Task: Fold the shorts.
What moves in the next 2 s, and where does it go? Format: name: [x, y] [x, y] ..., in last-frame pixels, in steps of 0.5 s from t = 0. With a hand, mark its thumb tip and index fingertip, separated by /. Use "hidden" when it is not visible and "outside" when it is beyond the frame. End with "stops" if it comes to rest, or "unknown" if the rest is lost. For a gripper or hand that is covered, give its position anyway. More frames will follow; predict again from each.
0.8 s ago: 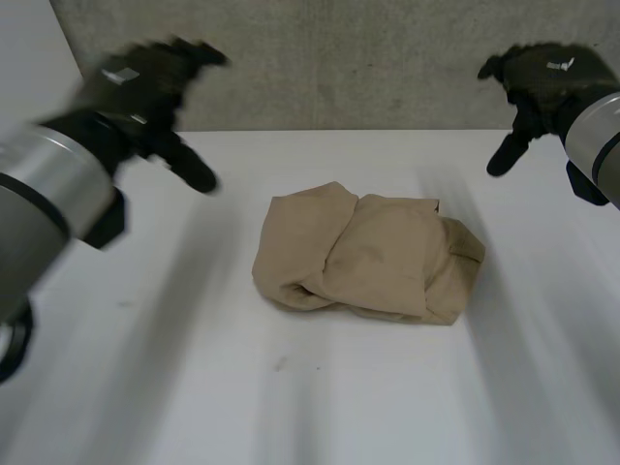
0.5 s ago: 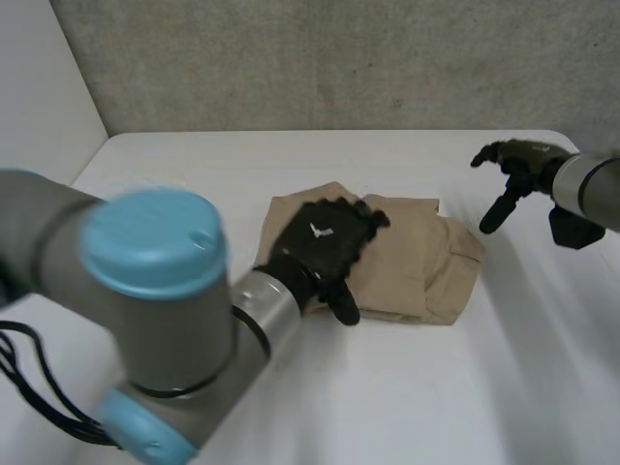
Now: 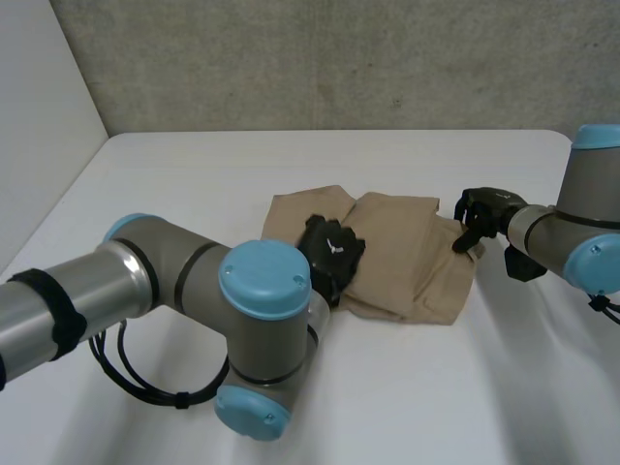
tan shorts: [366, 256] [366, 196] [342, 222] [318, 248] [303, 264]
left robot hand: [332, 300]/[357, 256] [239, 183]/[232, 167] [253, 209]/[243, 184] [267, 235]/[255, 201] [275, 250]/[262, 211]
right robot hand: [456, 248]/[458, 220] [472, 142]/[471, 115] [433, 167]/[423, 141] [394, 192]/[375, 167] [370, 207]/[346, 183]

